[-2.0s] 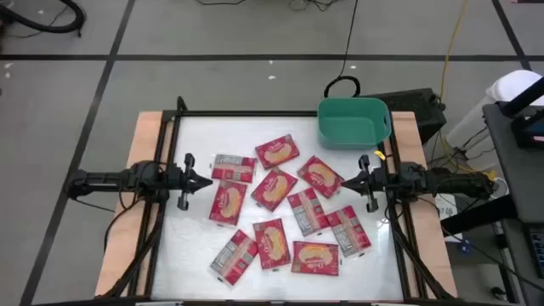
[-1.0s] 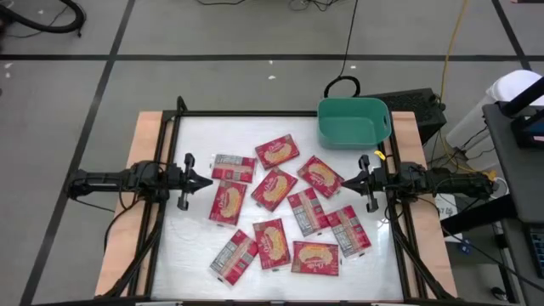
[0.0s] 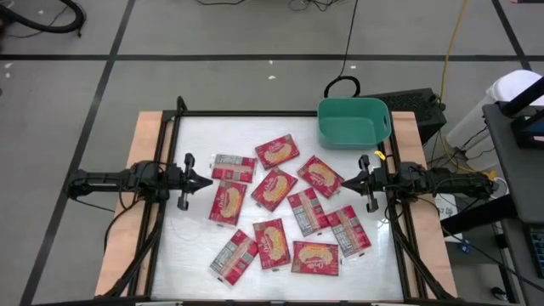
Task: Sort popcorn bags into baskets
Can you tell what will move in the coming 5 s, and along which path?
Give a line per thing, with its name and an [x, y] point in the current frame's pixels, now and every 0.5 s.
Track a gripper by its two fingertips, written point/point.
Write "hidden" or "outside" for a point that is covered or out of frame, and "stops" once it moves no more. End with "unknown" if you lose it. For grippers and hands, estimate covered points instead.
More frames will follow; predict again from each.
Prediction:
robot's left gripper: [213, 183]/[213, 185] [213, 183]/[213, 185] [213, 183]/[213, 185] [213, 183]/[213, 185] [213, 183]/[213, 185] [212, 181]/[211, 182] [206, 161]/[206, 162] [208, 141]/[208, 142] [220, 128]/[221, 130] [236, 143]/[237, 144] [220, 169]/[221, 170]
robot's right gripper: [340, 186]/[340, 186] [341, 186]/[341, 186] [341, 186]/[341, 186] [341, 186]/[341, 186] [341, 186]/[341, 186] [340, 186]/[340, 186] [340, 186]/[340, 186] [340, 185]/[340, 185] [340, 185]/[340, 185] [341, 175]/[341, 175] [350, 155]/[350, 155]

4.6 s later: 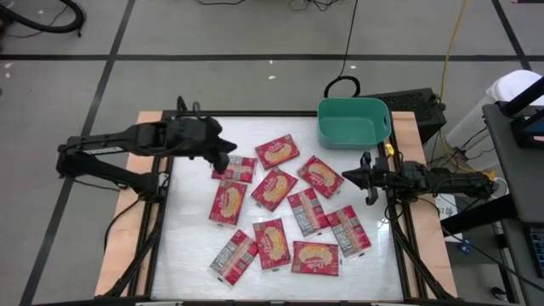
red popcorn bag: [228, 202] [228, 202] [228, 202] [228, 202] [228, 202] [234, 202] [247, 206] [257, 206] [261, 195] [264, 184] [275, 175]
robot's left gripper: [236, 147]/[237, 148] [219, 177]/[220, 177] [212, 198]/[216, 201] [205, 212]/[215, 220] [208, 214]/[217, 224] [215, 210]/[215, 211] [226, 199]/[226, 199] [241, 187]/[241, 187] [253, 169]/[253, 169] [255, 160]/[255, 160] [255, 154]/[255, 154]
robot's right gripper: [343, 174]/[343, 174] [344, 157]/[344, 157] [321, 172]/[321, 172] [318, 185]/[318, 185] [319, 190]/[319, 190] [316, 183]/[316, 183] [297, 183]/[297, 183] [294, 184]/[295, 182] [293, 188]/[296, 180] [287, 195]/[290, 183] [279, 181]/[283, 172]

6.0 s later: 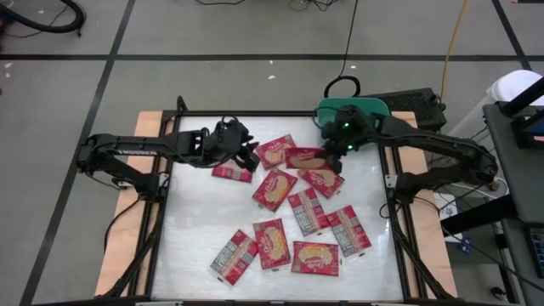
red popcorn bag: [308, 159] [323, 144] [339, 129] [348, 121] [345, 123] [343, 126] [342, 131] [342, 133] [342, 132] stops
robot's left gripper: [253, 137]/[259, 143] [242, 139]/[248, 143] [228, 130]/[234, 134] [227, 138]/[232, 142] [230, 140]/[235, 143] [234, 136]/[239, 140] [234, 137]/[239, 140] [232, 139]/[236, 143] stops
robot's right gripper: [316, 155]/[316, 154] [330, 136]/[330, 136] [342, 115]/[342, 115] [356, 116]/[356, 116] [350, 120]/[351, 120] [346, 121]/[348, 119] [355, 119]/[360, 114] [342, 115]/[348, 111] [340, 124]/[344, 122] [345, 140]/[347, 139] [350, 135]/[351, 134]

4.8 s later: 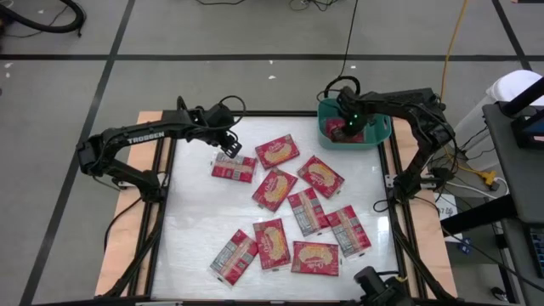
red popcorn bag: [277, 151] [277, 151] [277, 151] [277, 151] [277, 151] [278, 152] [279, 154] [280, 158] [280, 164] [280, 167] [281, 169]
robot's left gripper: [228, 140]/[233, 144] [228, 140]/[233, 144] [232, 148]/[239, 153] [247, 147]/[256, 153] [255, 145]/[261, 156] [258, 151]/[258, 153] [260, 150]/[260, 150] [265, 151]/[265, 151] [269, 162]/[269, 162] [268, 164]/[268, 165] [263, 177]/[262, 186]
robot's right gripper: [349, 135]/[350, 135] [345, 127]/[347, 126] [335, 125]/[336, 124] [327, 129]/[328, 128] [324, 136]/[324, 135] [324, 137]/[325, 136] [324, 136]/[324, 135] [315, 134]/[318, 131] [300, 155]/[304, 148] [297, 164]/[299, 154] [305, 188]/[302, 176]

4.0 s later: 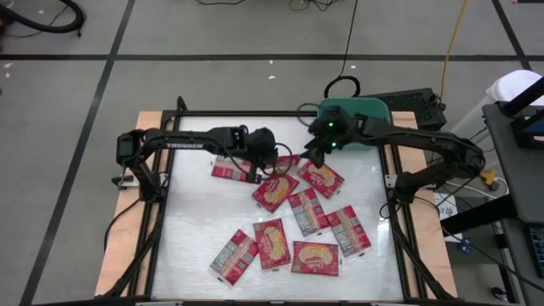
red popcorn bag: [275, 190] [276, 191] [276, 191] [276, 191] [278, 189] [280, 187] [282, 186] [284, 189] [286, 196] stops
robot's left gripper: [269, 162]/[269, 162] [268, 164]/[268, 165] [263, 177]/[262, 186] [260, 177]/[260, 186] [260, 178]/[260, 185] [263, 164]/[264, 172] [271, 163]/[271, 178] [273, 164]/[273, 165] [268, 154]/[269, 154] [266, 159]/[266, 160] [267, 159]/[267, 160]
robot's right gripper: [300, 155]/[304, 148] [297, 164]/[299, 154] [305, 188]/[302, 176] [302, 187]/[297, 173] [295, 178]/[294, 173] [299, 169]/[299, 169] [299, 169]/[299, 169] [299, 168]/[299, 166] [308, 164]/[311, 158] [299, 150]/[302, 143] [290, 160]/[292, 152]

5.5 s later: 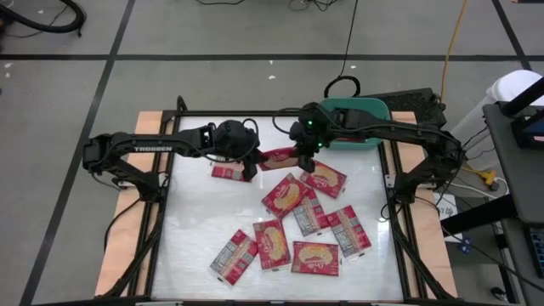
red popcorn bag: [280, 158] [296, 145] [322, 116] [333, 113] [343, 111] [344, 117] [345, 119] [342, 128] stops
robot's left gripper: [267, 157]/[267, 160] [262, 143]/[266, 153] [258, 141]/[263, 149] [255, 134]/[260, 141] [251, 131]/[257, 139] [251, 130]/[255, 136] [251, 132]/[256, 138] [249, 135]/[253, 140] [218, 158]/[225, 163] [204, 171]/[216, 181] [210, 171]/[217, 178]
robot's right gripper: [290, 156]/[290, 155] [310, 142]/[310, 141] [334, 114]/[335, 113] [347, 106]/[348, 105] [351, 109]/[351, 108] [350, 113]/[351, 113] [356, 113]/[359, 113] [360, 112]/[368, 109] [345, 101]/[353, 98] [330, 108]/[337, 103] [323, 115]/[329, 109]

